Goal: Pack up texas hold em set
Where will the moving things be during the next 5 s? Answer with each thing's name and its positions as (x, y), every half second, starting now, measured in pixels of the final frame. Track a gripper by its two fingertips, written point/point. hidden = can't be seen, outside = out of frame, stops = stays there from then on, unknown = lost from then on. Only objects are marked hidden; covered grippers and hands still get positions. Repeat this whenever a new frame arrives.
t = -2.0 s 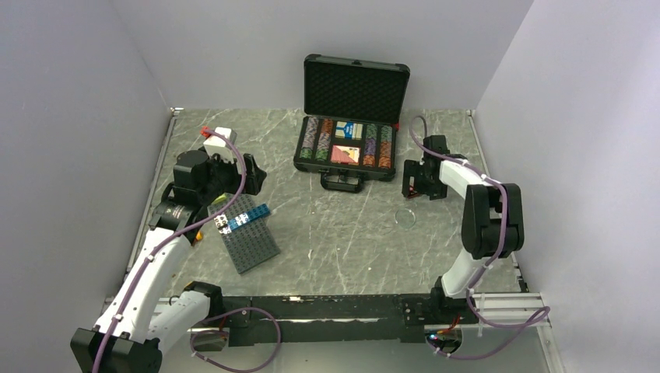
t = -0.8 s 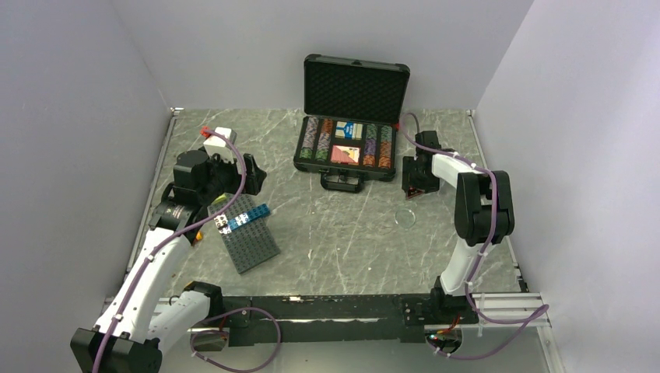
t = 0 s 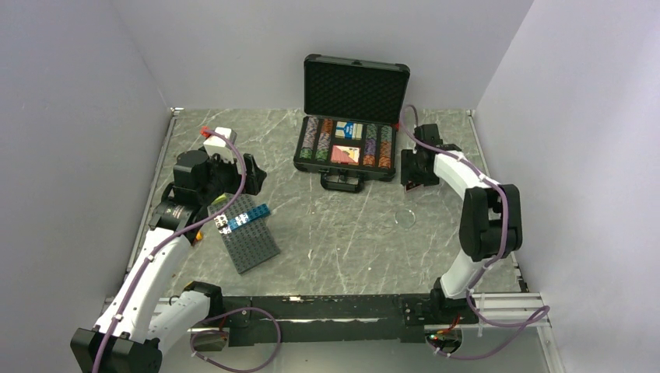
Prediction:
black and red triangular button: (411, 184) (370, 142) (357, 137) (350, 130) stops
robot's left gripper: (236, 167)/(265, 173) (236, 167)/(265, 173) (236, 167)/(265, 173) (237, 167)/(265, 173) (236, 167)/(264, 173) (235, 167)/(264, 172) (235, 167)/(263, 172) (231, 168)/(260, 175) (218, 177)/(249, 183) stops
robot's right gripper: (405, 184)/(423, 184) (364, 138)/(382, 137) (354, 134)/(370, 139) (346, 125)/(361, 132) (344, 124)/(359, 131) (342, 123)/(360, 131) (341, 130)/(363, 133) (358, 139)/(385, 137) (400, 175)/(429, 177) (403, 194)/(431, 199) (403, 201)/(432, 206)

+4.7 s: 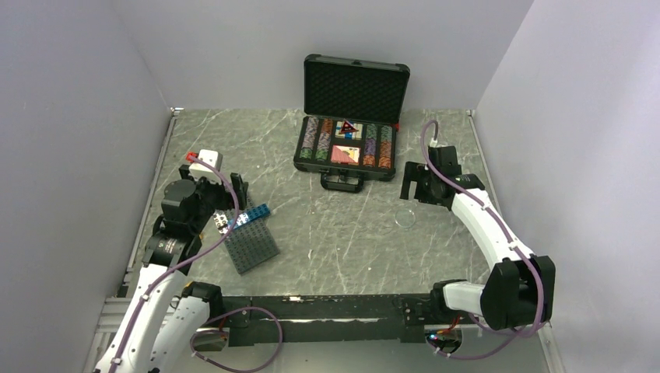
clear round dealer button: (405, 217) (405, 217) (405, 217) (405, 217) (407, 220) (407, 215) (404, 202) stops
robot's right gripper: (403, 195)/(432, 200) (406, 206)/(434, 212) (399, 215)/(427, 219) (394, 215)/(420, 217) (396, 219)/(419, 220) (404, 214)/(410, 214) (382, 169)/(389, 169) (392, 211)/(414, 212) (394, 211)/(419, 213) (393, 205)/(415, 206) (395, 202)/(412, 203)

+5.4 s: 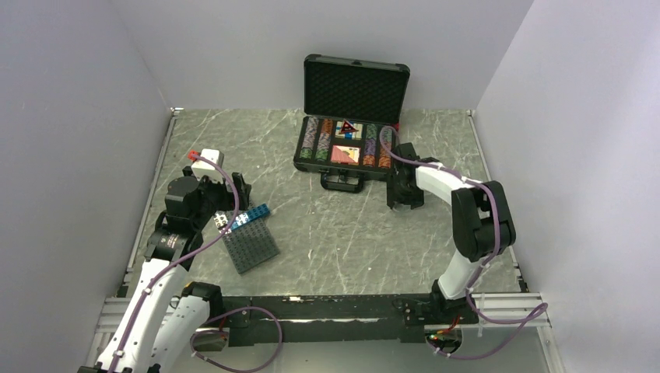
clear round dealer button: (401, 205) (381, 188) (361, 164) (349, 155) stops
robot's right gripper: (393, 207)/(410, 207) (369, 188)/(387, 187) (352, 159)/(369, 158) (342, 158)/(358, 156) (340, 156)/(356, 154) (336, 157)/(358, 154) (338, 153)/(363, 148) (392, 108)/(417, 112) (396, 103)/(409, 106) (399, 90)/(406, 91) (401, 87)/(404, 87)

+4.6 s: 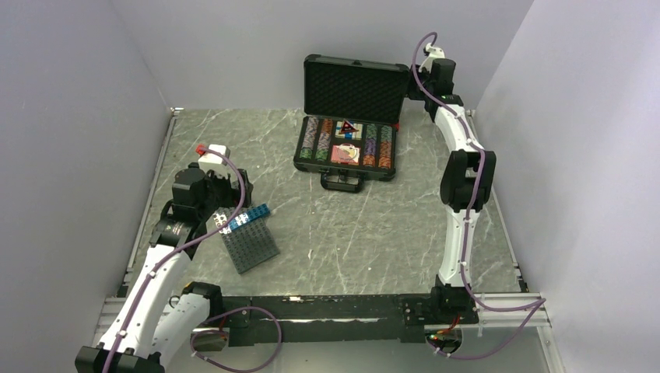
black poker case: (351, 121) (351, 122) (350, 126) (349, 133) (347, 143) stops
robot's left gripper: (221, 180)/(251, 185) (220, 180)/(250, 184) (218, 179)/(249, 183) (217, 178)/(248, 183) (216, 178)/(248, 183) (217, 178)/(248, 183) (217, 178)/(249, 183) (219, 178)/(249, 184) (219, 178)/(250, 184) (222, 179)/(252, 185) (243, 176)/(269, 182)
robot's right gripper: (400, 88)/(406, 88) (401, 88)/(404, 88) (402, 96)/(404, 96) (400, 112)/(402, 112) (367, 139)/(382, 139) (362, 163)/(382, 163) (364, 167)/(386, 167) (355, 186)/(374, 188) (351, 185)/(370, 188) (349, 181)/(366, 185) (346, 178)/(362, 181)

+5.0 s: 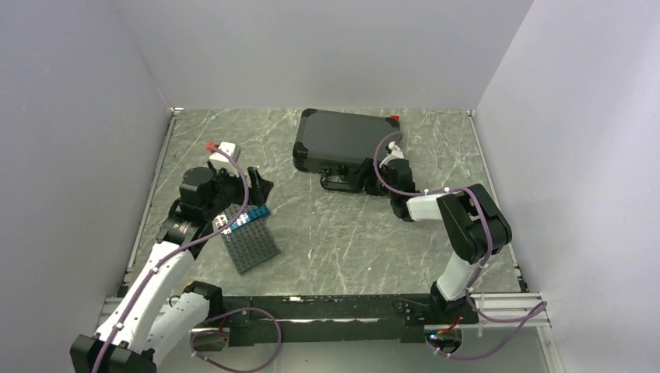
robot's left gripper: (247, 177)/(272, 183) (285, 180)/(307, 185) (310, 169)/(328, 173) (321, 165)/(335, 168) (320, 164)/(334, 167) (317, 163)/(331, 166) (315, 160)/(328, 163) (320, 164)/(332, 167) (313, 164)/(329, 167) (293, 153)/(315, 157) (275, 154)/(298, 158)
robot's right gripper: (346, 178)/(362, 181) (344, 169)/(358, 172) (341, 170)/(355, 173) (340, 176)/(354, 179) (334, 180)/(347, 182) (337, 180)/(348, 183) (337, 171)/(347, 174) (336, 172)/(348, 176) (337, 175)/(351, 179) (336, 177)/(349, 181) (332, 178)/(343, 181)

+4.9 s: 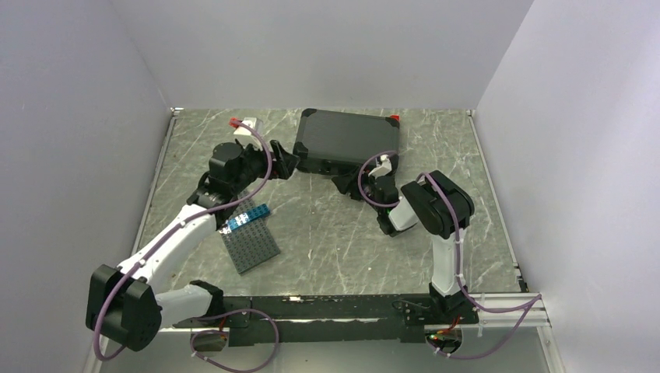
robot's left gripper: (276, 154)/(299, 158) (273, 159)/(296, 162) (273, 163)/(296, 166) (272, 162)/(295, 165) (272, 162)/(295, 165) (271, 165)/(294, 168) (267, 169)/(291, 174) (266, 169)/(290, 177) (257, 175)/(283, 186) (252, 176)/(279, 186) (251, 175)/(278, 186)

